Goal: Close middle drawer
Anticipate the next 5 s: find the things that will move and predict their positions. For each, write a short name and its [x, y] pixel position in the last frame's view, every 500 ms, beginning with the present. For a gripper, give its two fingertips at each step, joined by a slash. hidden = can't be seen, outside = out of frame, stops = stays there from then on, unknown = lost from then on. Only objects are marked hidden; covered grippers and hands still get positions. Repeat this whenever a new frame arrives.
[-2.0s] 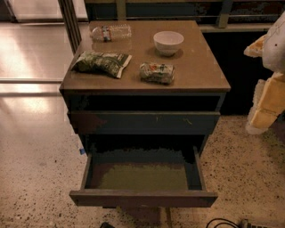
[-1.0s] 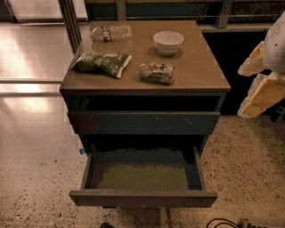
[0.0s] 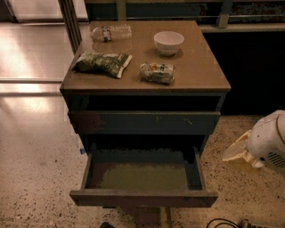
robot gripper: [223, 159]/[227, 163] [218, 170]/[222, 174] [213, 175]/[217, 179] [182, 196]/[185, 200] [147, 226]/[150, 226] [153, 226]/[156, 226] [166, 221]/[169, 226] [165, 214]/[167, 219] [161, 195]/[163, 200] [160, 193]/[162, 198] [157, 197]/[160, 203]

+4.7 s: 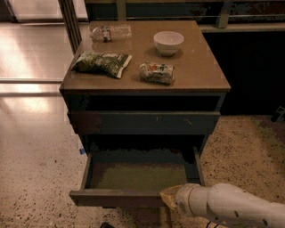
dark gray drawer: [143, 175] [143, 175] [143, 175] [143, 175] [143, 175] [143, 175] [143, 175] [143, 169] [143, 163] [143, 161] [143, 161]
robot gripper: [160, 193]/[162, 198] [156, 200]/[159, 205] [155, 205]/[157, 211] [154, 210]/[157, 216] [153, 210]/[156, 216] [152, 206]/[155, 212] [152, 201]/[155, 207] [148, 196]/[151, 201] [147, 190]/[149, 195] [147, 186]/[149, 191] [146, 183]/[148, 187]

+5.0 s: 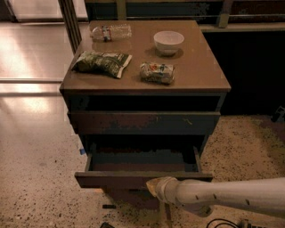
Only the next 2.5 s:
dark gray drawer: [143, 161] [144, 155] [144, 152] [145, 150] [144, 147] [144, 143]
robot gripper: [146, 183]/[148, 187] [147, 176]/[149, 180] [148, 170]/[149, 174] [148, 165]/[149, 170] [147, 161]/[149, 165] [147, 155]/[148, 160]

